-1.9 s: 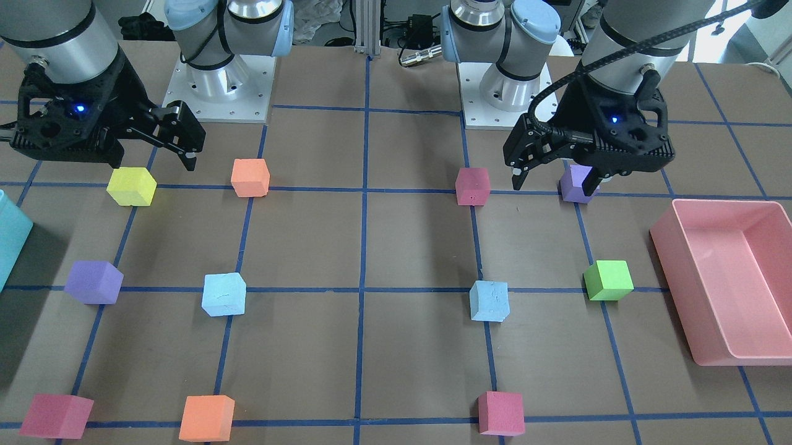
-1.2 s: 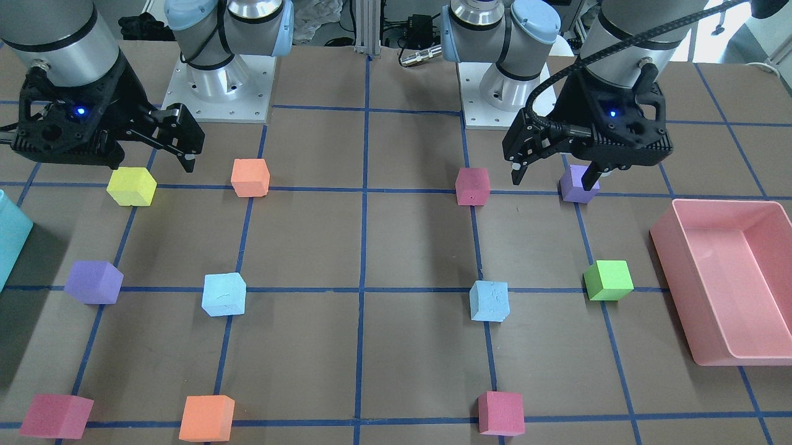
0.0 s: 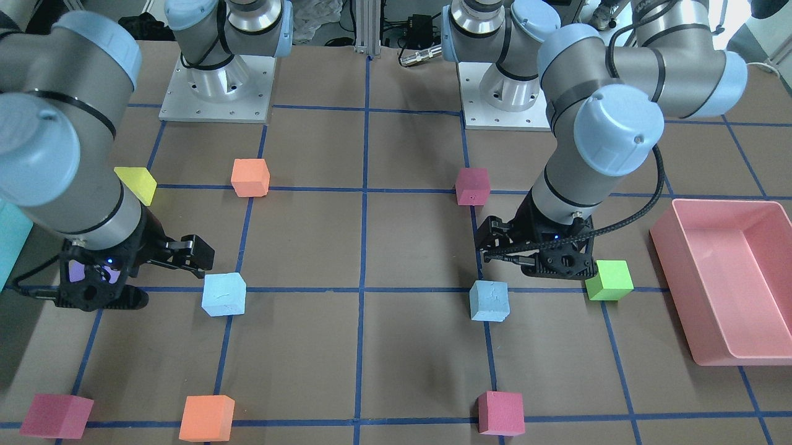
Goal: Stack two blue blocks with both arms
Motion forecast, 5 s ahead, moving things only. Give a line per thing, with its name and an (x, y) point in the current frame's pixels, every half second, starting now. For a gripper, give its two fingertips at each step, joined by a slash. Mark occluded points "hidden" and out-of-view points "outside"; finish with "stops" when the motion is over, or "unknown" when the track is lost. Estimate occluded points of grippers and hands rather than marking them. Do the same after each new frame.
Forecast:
light blue block: (224, 294) (224, 294) (224, 294) (225, 298) (225, 302) (254, 312) (302, 326) (350, 340) (358, 340) stops
light blue block: (489, 300) (489, 300) (489, 300) (489, 300) (489, 300) (491, 302) (494, 305) (497, 309) (502, 314) (507, 319) (500, 323)
robot's left gripper: (540, 261)/(488, 258) (523, 291)/(476, 289) (515, 300)/(470, 298) (511, 304)/(467, 302) (508, 307)/(466, 305) (498, 307)/(470, 305) (501, 307)/(476, 306) (507, 313)/(481, 311) (515, 321)/(487, 319) (520, 327)/(491, 326) (522, 329)/(493, 328)
robot's right gripper: (201, 270)/(140, 268) (228, 288)/(177, 287) (239, 291)/(191, 291) (248, 290)/(202, 290) (246, 290)/(210, 291) (258, 307)/(228, 308) (331, 331)/(301, 329) (367, 334)/(338, 331) (376, 331)/(349, 328) (375, 329)/(348, 326) (381, 327)/(338, 322)

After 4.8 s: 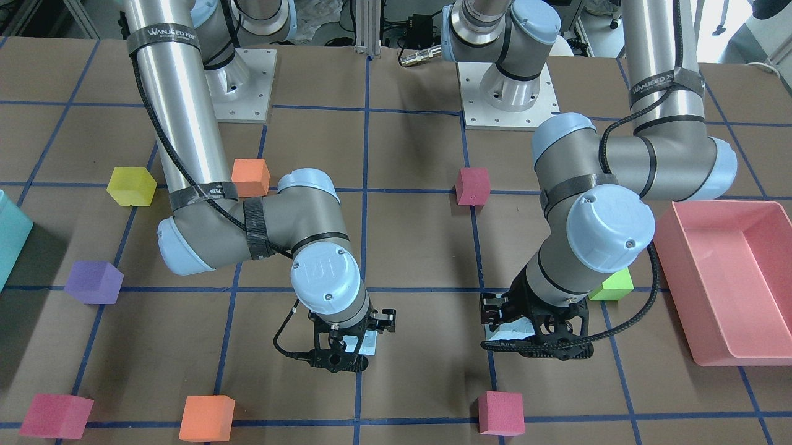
light blue block: (510, 323) (483, 324) (457, 325) (406, 328) (358, 330) stops
robot's left gripper: (521, 327)/(492, 327) (518, 329)/(489, 328) (482, 332)/(453, 332) (412, 341)/(382, 342) (382, 337)/(353, 337) (379, 335)/(350, 335) (374, 333)/(346, 333) (380, 333)/(339, 334) (393, 321)/(338, 319) (517, 261)/(455, 254) (576, 183)/(515, 176)
robot's right gripper: (378, 327)/(342, 323) (378, 324)/(330, 318) (294, 295)/(238, 288) (229, 237)/(164, 231) (232, 210)/(167, 205) (214, 193)/(151, 186) (209, 177)/(146, 170) (211, 171)/(149, 165) (207, 175)/(144, 169) stops

